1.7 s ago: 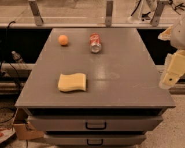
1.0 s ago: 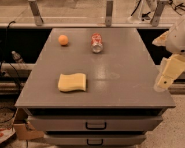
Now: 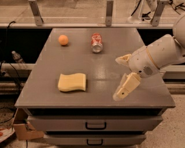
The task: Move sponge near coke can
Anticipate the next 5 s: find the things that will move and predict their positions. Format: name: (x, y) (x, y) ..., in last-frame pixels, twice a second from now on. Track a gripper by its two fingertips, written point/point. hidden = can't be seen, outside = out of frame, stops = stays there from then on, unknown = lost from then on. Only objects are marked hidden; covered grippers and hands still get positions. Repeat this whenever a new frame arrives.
yellow sponge: (72, 82) (72, 82) (72, 82) (72, 82) (72, 82) (72, 82) (72, 82) (71, 82) (71, 80) (79, 75) (88, 70)
robot gripper with yellow fingers: (116, 60)/(116, 99) (109, 62)/(110, 100) (102, 65)/(104, 101) (96, 65)/(98, 101) (91, 64)/(93, 99) (86, 67)/(87, 98) (83, 69)/(84, 94) (82, 71)/(82, 90) (81, 72)/(82, 85) (90, 68)/(90, 80) (98, 64)/(98, 75)

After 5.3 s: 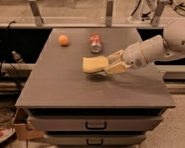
yellow sponge: (96, 64) (101, 63) (106, 60) (118, 54) (130, 49) (136, 48) (137, 48) (129, 46) (124, 44) (120, 44) (118, 45)
robot gripper with yellow fingers: (106, 59)/(106, 70) (112, 57)/(111, 69) (116, 55)/(115, 66) (128, 51)/(126, 61) (140, 48)/(136, 57) (146, 47)/(141, 55) (147, 47)/(142, 55) (138, 45)/(132, 52) (132, 44)/(126, 50) (129, 44)/(123, 50) (126, 44)/(120, 51)

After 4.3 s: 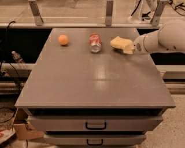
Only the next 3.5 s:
yellow sponge: (121, 44) (119, 44) (116, 45) (114, 46) (112, 47) (111, 48) stops
robot gripper with yellow fingers: (130, 44)/(123, 50) (127, 44)/(121, 50) (124, 45)/(118, 51) (123, 44)/(115, 52) (123, 43)/(111, 53) (123, 42)/(108, 55) (129, 42)/(111, 57) (138, 44)/(117, 58)

